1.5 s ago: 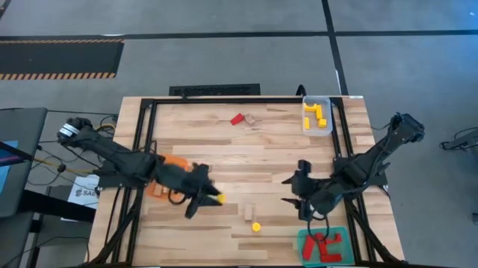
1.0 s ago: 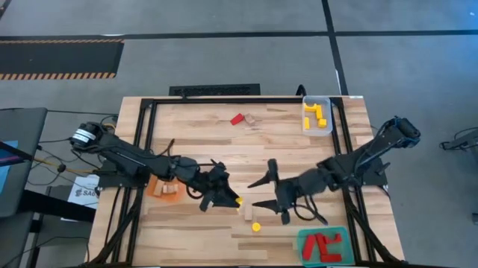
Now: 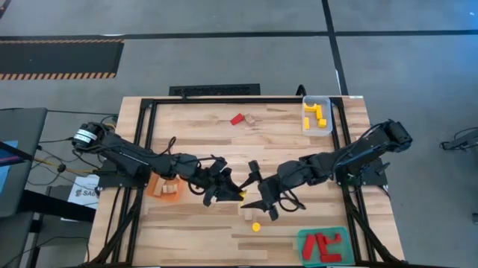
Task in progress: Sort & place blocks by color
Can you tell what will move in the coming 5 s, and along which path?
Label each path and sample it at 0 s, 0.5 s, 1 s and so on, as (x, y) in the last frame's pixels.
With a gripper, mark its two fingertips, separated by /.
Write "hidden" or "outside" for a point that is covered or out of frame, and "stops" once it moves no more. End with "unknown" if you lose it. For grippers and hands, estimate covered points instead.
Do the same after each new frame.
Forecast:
small yellow block: (242, 194) (248, 191) (255, 188) hidden hidden hidden (307, 115) hidden (307, 115) stops
robot's left gripper: (245, 194)/(244, 197) (246, 191)/(245, 194) (244, 188)/(241, 192) (222, 155)/(224, 160) (213, 151)/(217, 155) (212, 151)/(216, 156) (212, 152)/(215, 157) (212, 153)/(215, 158) (214, 157)/(217, 162) (218, 176)/(220, 181) (216, 190)/(217, 197)
robot's right gripper: (241, 207)/(235, 190) (236, 206)/(231, 192) (247, 198)/(244, 190) (294, 158)/(295, 151) (309, 115)/(314, 112) (315, 106)/(321, 104) (313, 107)/(322, 105) (295, 113)/(304, 109) (279, 156)/(285, 148) (276, 163)/(283, 156) (253, 197)/(258, 188)

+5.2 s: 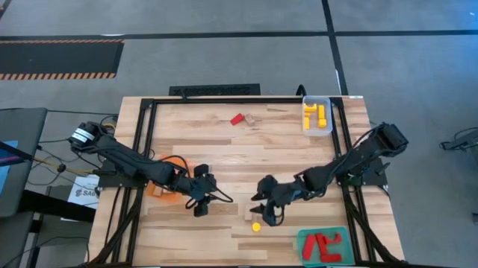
plain wooden block: (248, 212) (248, 212) (248, 212) hidden hidden hidden hidden (245, 198) stops
robot's left gripper: (217, 191)/(217, 198) (216, 193)/(216, 200) (212, 192)/(214, 199) (211, 191)/(214, 196) (212, 189)/(216, 194) (215, 187)/(218, 191) (215, 186)/(219, 191) (226, 187)/(227, 194) (241, 177)/(237, 188) (253, 192)/(246, 205) (249, 192)/(244, 204)
robot's right gripper: (250, 210)/(252, 199) (252, 212)/(245, 200) (261, 202)/(250, 195) (254, 208)/(243, 205) (256, 216)/(244, 213) (254, 214)/(243, 209) (249, 207)/(242, 198) (259, 198)/(252, 188) (289, 185)/(286, 173) (298, 179)/(298, 167) (300, 179)/(300, 166)

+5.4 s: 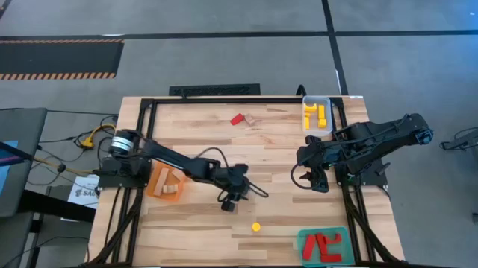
plain wooden block: (243, 194) hidden hidden hidden hidden (172, 169) stops
red block: (237, 119) (237, 119) (237, 119) (237, 119) (237, 119) (237, 119) (237, 119) (237, 119) (236, 120) (221, 129) (233, 135)
robot's left gripper: (250, 193)/(248, 198) (193, 156)/(196, 160) (170, 169)/(175, 171) (165, 167)/(176, 172) (178, 157)/(191, 165) (210, 129)/(221, 138) (233, 114)/(242, 123) (234, 116)/(243, 126) (238, 122)/(240, 126) (220, 131)/(220, 135) (236, 133)/(235, 136)
robot's right gripper: (301, 179)/(300, 166) (299, 174)/(298, 161) (297, 173)/(296, 159) (297, 173)/(296, 159) (295, 167)/(296, 154) (296, 166)/(297, 154) (299, 149)/(299, 136) (299, 133)/(300, 121) (297, 130)/(298, 119) (296, 130)/(298, 119) (286, 132)/(289, 121)

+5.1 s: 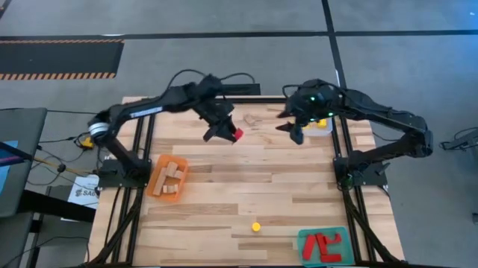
red block: (237, 136) (238, 149) (238, 155) (256, 171) (287, 196) (312, 221) (314, 241) (315, 249) stops
robot's left gripper: (238, 135)/(236, 139) (241, 155)/(239, 157) (240, 157)/(238, 159) (238, 158)/(235, 160) (239, 143)/(234, 147) (237, 135)/(234, 140) (238, 136)/(236, 141) (240, 130)/(239, 136) (239, 118)/(241, 125) (236, 137)/(235, 146) (239, 152)/(238, 161)
robot's right gripper: (277, 130)/(279, 119) (246, 154)/(240, 141) (241, 162)/(234, 151) (237, 159)/(233, 153) (268, 166)/(265, 161) (310, 223)/(310, 219) (316, 239)/(318, 235) (319, 243)/(325, 234) (314, 218)/(318, 211) (302, 194)/(306, 185) (297, 186)/(301, 177)

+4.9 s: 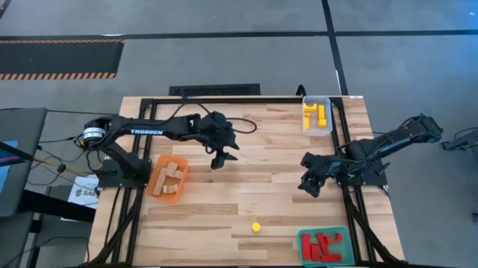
yellow cylinder: (256, 227) (256, 227) (256, 227) (256, 227) (256, 227) (256, 227) (256, 227) (253, 208) (244, 187) (234, 186) (239, 184)
robot's left gripper: (239, 150)/(237, 159) (250, 155)/(250, 168) (255, 178)/(255, 193) (249, 206)/(244, 221) (258, 218)/(251, 232) (263, 221)/(256, 235) (265, 224)/(258, 237) (260, 224)/(258, 229) (252, 183)/(252, 188) (219, 193)/(219, 198) (244, 173)/(245, 178)
robot's right gripper: (298, 188)/(302, 179) (296, 179)/(298, 168) (303, 178)/(301, 165) (299, 177)/(299, 164) (300, 181)/(301, 171) (297, 184)/(299, 174) (297, 184)/(299, 174) (296, 183)/(299, 173) (288, 190)/(286, 177) (268, 187)/(267, 173) (259, 197)/(256, 184)

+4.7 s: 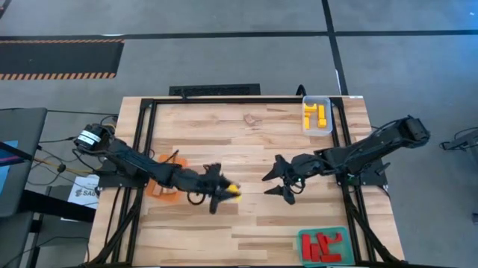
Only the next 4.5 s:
yellow cylinder: (234, 192) (242, 178) (254, 176) (255, 173) (261, 166) (278, 152) (306, 130) (317, 122) (316, 124) hidden
robot's left gripper: (239, 190)/(239, 194) (247, 173)/(247, 178) (260, 172)/(261, 177) (260, 170)/(262, 175) (259, 165)/(262, 172) (247, 158)/(255, 169) (243, 154)/(253, 163) (241, 143)/(251, 152) (234, 123)/(241, 135) (233, 105)/(244, 114)
robot's right gripper: (264, 193)/(263, 180) (257, 193)/(253, 180) (257, 191)/(252, 176) (254, 183)/(251, 171) (253, 176)/(252, 171) (279, 151)/(281, 146) (307, 118)/(312, 116) (310, 116)/(318, 113) (301, 115)/(311, 113) (288, 119)/(297, 117)

